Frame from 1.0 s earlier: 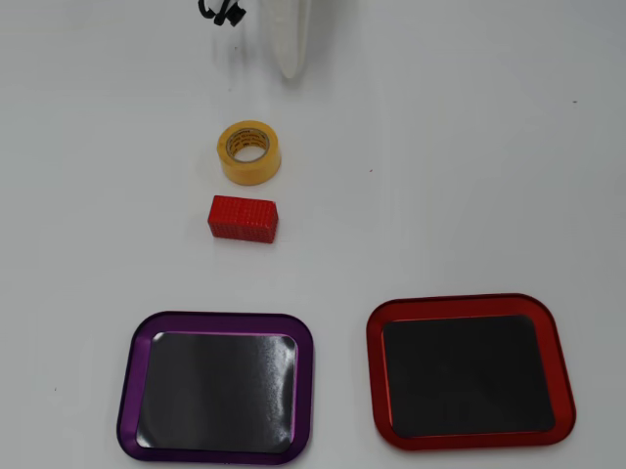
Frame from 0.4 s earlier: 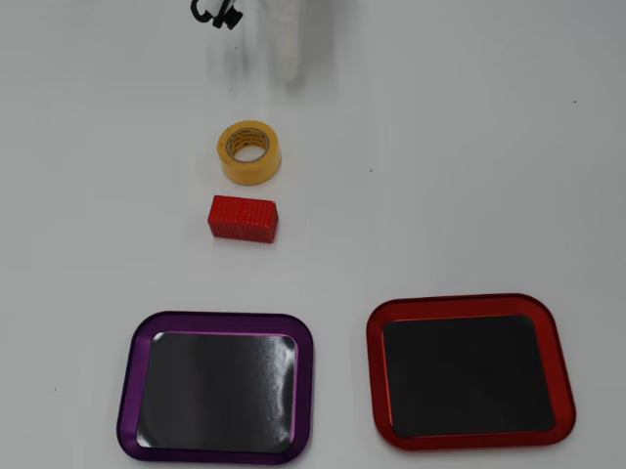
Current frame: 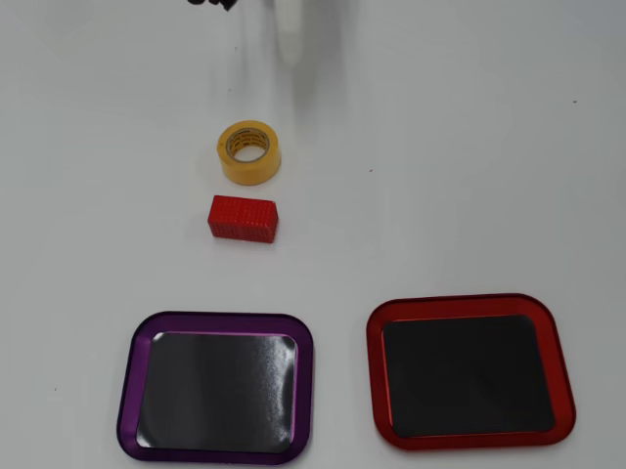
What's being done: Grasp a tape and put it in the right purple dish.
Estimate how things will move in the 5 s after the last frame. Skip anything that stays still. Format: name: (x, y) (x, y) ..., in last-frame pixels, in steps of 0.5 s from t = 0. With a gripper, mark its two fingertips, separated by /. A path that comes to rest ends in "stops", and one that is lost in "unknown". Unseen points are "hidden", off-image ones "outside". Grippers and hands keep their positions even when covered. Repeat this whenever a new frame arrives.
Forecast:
yellow tape roll: (248, 152) (248, 152) (248, 152) (248, 152) (252, 150) (259, 144) (290, 72) (322, 144) (295, 243) (252, 338) (235, 376)
white robot gripper: (291, 64)/(291, 63) (286, 84)/(288, 80) (250, 113)/(254, 102) (258, 129)/(258, 111) (259, 142)/(259, 122) (261, 140)/(261, 128) (290, 67)/(289, 63) (318, 139)/(316, 132) (286, 212)/(286, 201) (238, 276)/(242, 261) (229, 251)/(233, 237)

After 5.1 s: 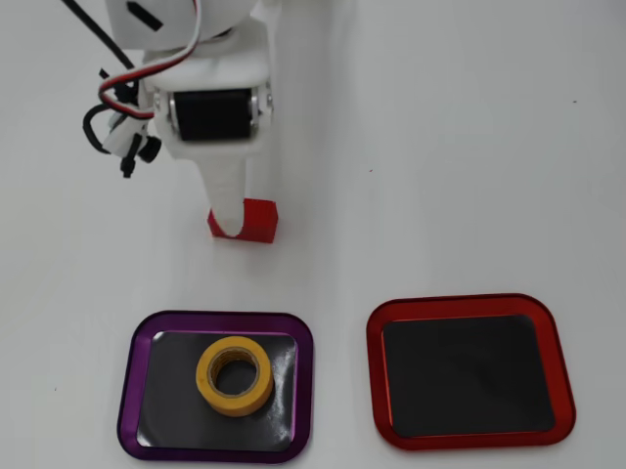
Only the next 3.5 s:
white robot gripper: (232, 234)/(236, 221) (235, 84)/(240, 76) (254, 49)/(258, 45) (272, 81)/(274, 77) (281, 78)/(282, 75) stops

